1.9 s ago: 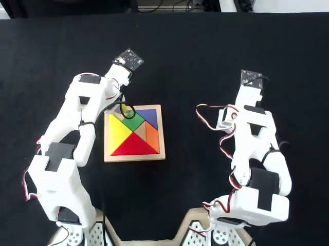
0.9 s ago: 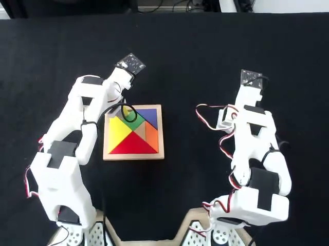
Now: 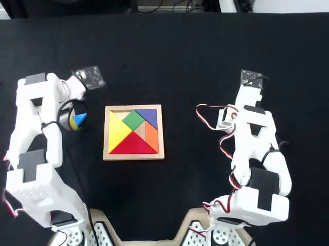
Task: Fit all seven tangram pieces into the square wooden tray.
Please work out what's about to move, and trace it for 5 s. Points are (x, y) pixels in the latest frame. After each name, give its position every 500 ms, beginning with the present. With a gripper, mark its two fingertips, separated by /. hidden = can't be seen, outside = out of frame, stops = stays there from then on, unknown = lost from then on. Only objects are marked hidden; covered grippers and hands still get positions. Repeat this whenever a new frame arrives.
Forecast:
small blue triangle: (79, 119) (81, 118) (82, 116) (83, 115) (83, 122) (84, 123) (83, 124) stops
square wooden tangram tray: (134, 133) (134, 133) (133, 131) (131, 126) stops
left gripper: (72, 119)/(78, 129) (74, 122)/(81, 134) (76, 121)/(82, 134) (76, 117)/(82, 129) (76, 120)/(82, 133) (81, 119)/(95, 126) (80, 118)/(97, 122) (79, 119)/(96, 122) (80, 120)/(96, 126) (80, 120)/(96, 128) (80, 120)/(95, 131)

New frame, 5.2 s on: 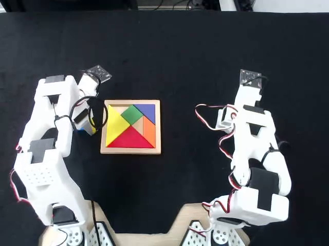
small blue triangle: (82, 126) (82, 126) (83, 126) (84, 123) (96, 116) (114, 107) hidden hidden (122, 108) stops
left gripper: (80, 120)/(95, 132) (80, 120)/(95, 133) (82, 120)/(94, 128) (83, 118)/(94, 125) (95, 111)/(102, 119) (114, 102)/(114, 111) (121, 103)/(120, 113) (122, 104)/(122, 115) (122, 103)/(122, 115) (109, 93)/(112, 103) (54, 75)/(67, 78)

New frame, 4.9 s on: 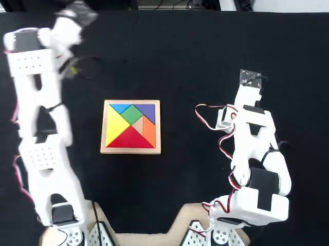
small blue triangle: (121, 108) (121, 108) (121, 108) (121, 108) (121, 108) (121, 108) (120, 117) (120, 121) stops
square wooden tangram tray: (131, 127) (131, 127) (131, 127) (131, 127) (131, 127) (131, 127) (132, 136) (133, 140) stops
black tablecloth: (163, 124) (163, 124) (163, 124) (163, 124) (163, 124) (163, 124) (164, 131) (164, 134) stops
left gripper: (63, 70)/(76, 73) (19, 95)/(30, 98) (18, 86)/(33, 86) (37, 89)/(54, 87) (50, 115)/(67, 116) (56, 125)/(73, 128) (60, 144)/(76, 145) (51, 123)/(69, 123) (33, 76)/(54, 74) (47, 103)/(73, 98) (51, 86)/(72, 79)
right gripper: (226, 126)/(231, 127) (226, 126)/(231, 127) (226, 126)/(231, 127) (222, 127)/(227, 128) (215, 129)/(220, 130) (210, 130)/(216, 130) (210, 137)/(216, 137) (217, 121)/(223, 121) (228, 90)/(234, 90) (235, 116)/(242, 116) (228, 87)/(233, 87)

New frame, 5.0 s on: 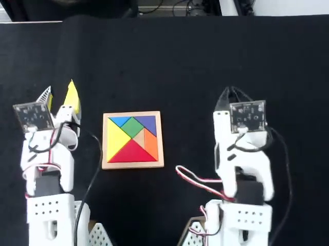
left gripper: (51, 86)/(72, 79) (63, 109)/(80, 103) (75, 132)/(88, 128) (82, 149)/(91, 146) (81, 159)/(89, 158) (80, 169)/(86, 169) stops
right gripper: (228, 87)/(233, 87) (220, 103)/(225, 103) (212, 120)/(217, 120) (207, 136)/(212, 136) (206, 150)/(211, 151) (204, 165)/(209, 165) (204, 168)/(209, 168) stops

